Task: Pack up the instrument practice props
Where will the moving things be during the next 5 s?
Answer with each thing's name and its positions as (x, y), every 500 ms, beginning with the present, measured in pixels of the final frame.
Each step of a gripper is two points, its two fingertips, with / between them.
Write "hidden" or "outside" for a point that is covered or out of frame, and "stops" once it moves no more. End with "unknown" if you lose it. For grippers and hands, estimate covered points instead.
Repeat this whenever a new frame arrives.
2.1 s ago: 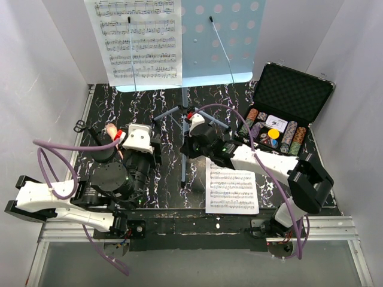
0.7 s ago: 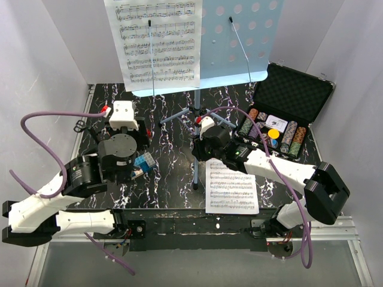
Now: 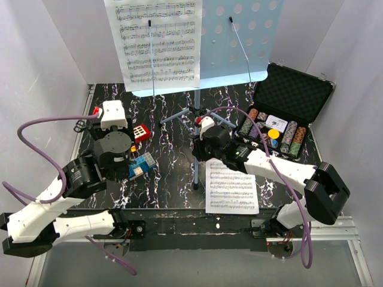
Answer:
sheet music page: (157, 39) (161, 41) (162, 41) (162, 41) (162, 41) (162, 41) (162, 41) (162, 41) (162, 41) (163, 42) (165, 43)
robot's left gripper: (110, 122)/(123, 120) (104, 127)/(115, 124) (101, 119)/(113, 111) (109, 116)/(115, 100) (125, 109)/(124, 94) (143, 119)/(142, 113) (140, 109)/(139, 113) (134, 92)/(134, 97) (128, 81)/(128, 86) (132, 74)/(132, 79) (136, 75)/(136, 77)
robot's right gripper: (194, 152)/(198, 149) (198, 153)/(203, 150) (205, 157)/(210, 154) (208, 155)/(213, 152) (215, 155)/(220, 152) (220, 154)/(225, 150) (223, 150)/(229, 146) (224, 149)/(229, 145) (223, 150)/(228, 145) (219, 146)/(225, 142) (217, 145)/(222, 140)

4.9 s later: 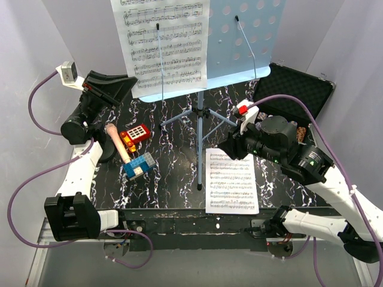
light blue music stand: (202, 59) (201, 59) (200, 59) (200, 59) (201, 59) (201, 59) (201, 59) (201, 59) (201, 59) (207, 61) (213, 62)
robot's left gripper: (136, 75)/(136, 77) (136, 75)/(136, 77) (137, 78)/(137, 80) (138, 81)/(138, 83) (138, 79)/(138, 81) (138, 77)/(138, 83) (136, 77)/(136, 81) (130, 71)/(130, 74) (128, 71)/(128, 71) (125, 70)/(125, 70) (121, 71)/(121, 71)
robot's right gripper: (218, 144)/(223, 140) (214, 131)/(222, 120) (179, 80)/(189, 71) (161, 79)/(171, 71) (152, 66)/(161, 60) (150, 63)/(157, 59) (154, 61)/(154, 60) (158, 63)/(158, 63) (160, 64)/(160, 64) (166, 68)/(166, 68) (174, 70)/(174, 70)

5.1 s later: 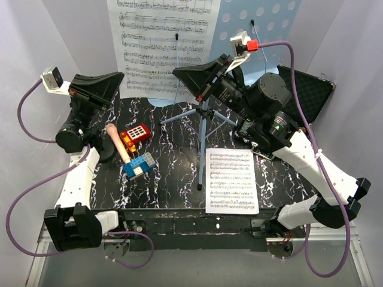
light blue music stand: (214, 63) (214, 63) (212, 62) (208, 61) (204, 60) (200, 59) stops
sheet music page: (161, 47) (129, 46) (115, 59) (137, 86) (169, 118) (195, 144) (192, 150) (190, 155) (190, 153) (188, 151) (188, 150)
robot's left gripper: (121, 71)/(121, 72) (109, 72)/(109, 72) (108, 79)/(107, 79) (123, 100)/(123, 100) (155, 129)/(155, 128) (168, 144)/(168, 144) (175, 158)/(175, 157) (174, 157)/(174, 157) (174, 152)/(174, 152) (172, 150)/(172, 150) (172, 150)/(172, 150)
robot's right gripper: (174, 70)/(174, 70) (175, 69)/(175, 69) (175, 68)/(175, 68) (174, 68)/(174, 68) (172, 68)/(172, 68) (173, 82)/(179, 78) (190, 111)/(201, 103) (219, 156)/(230, 151) (210, 170)/(216, 173) (199, 170)/(203, 177) (192, 168)/(193, 176)

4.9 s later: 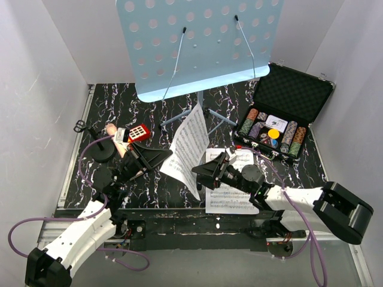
sheet music page: (188, 151) (186, 148) (195, 149) (222, 174) (229, 184) stops
robot's left gripper: (172, 150)/(172, 150) (171, 152)/(170, 152) (171, 154)/(170, 153) (158, 154)/(164, 149) (157, 158)/(166, 152) (157, 158)/(167, 153) (156, 159)/(166, 154) (158, 161)/(170, 154) (155, 145)/(166, 140) (171, 125)/(186, 130) (185, 115)/(200, 125)
robot's right gripper: (192, 168)/(193, 176) (190, 170)/(190, 172) (205, 172)/(205, 172) (236, 193)/(236, 193) (246, 199)/(246, 199) (243, 192)/(253, 194) (229, 199)/(238, 200) (228, 196)/(236, 199) (226, 176)/(235, 178) (226, 168)/(236, 168) (225, 167)/(234, 167)

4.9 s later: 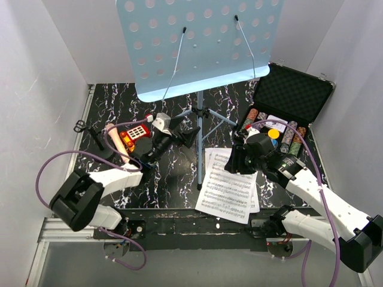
light blue music stand: (200, 59) (200, 59) (200, 59) (200, 59) (200, 59) (200, 59) (200, 59) (200, 58) (192, 57) (179, 56) (173, 56)
robot's left gripper: (184, 116)/(199, 126) (186, 96)/(203, 106) (197, 95)/(210, 102) (202, 88)/(211, 93) (201, 86)/(211, 92) (204, 87)/(213, 96) (197, 84)/(202, 90) (204, 88)/(206, 90) (201, 88)/(202, 91) (186, 87)/(187, 90) (184, 88)/(184, 91)
robot's right gripper: (225, 167)/(235, 167) (224, 166)/(234, 166) (224, 167)/(233, 167) (224, 167)/(233, 167) (224, 167)/(233, 167) (224, 167)/(233, 167) (224, 168)/(233, 168) (223, 167)/(232, 167) (224, 151)/(234, 151) (208, 117)/(216, 117) (187, 111)/(193, 109)

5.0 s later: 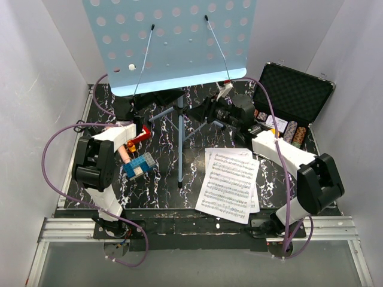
robot's right gripper: (187, 111)/(193, 108) (184, 111)/(189, 109) (187, 110)/(187, 110) (183, 108)/(183, 108) (181, 108)/(181, 108) (182, 108)/(182, 108) (189, 119)/(197, 110) (198, 116)/(208, 115) (190, 110)/(192, 119) (185, 104)/(185, 111) (184, 102)/(184, 111)

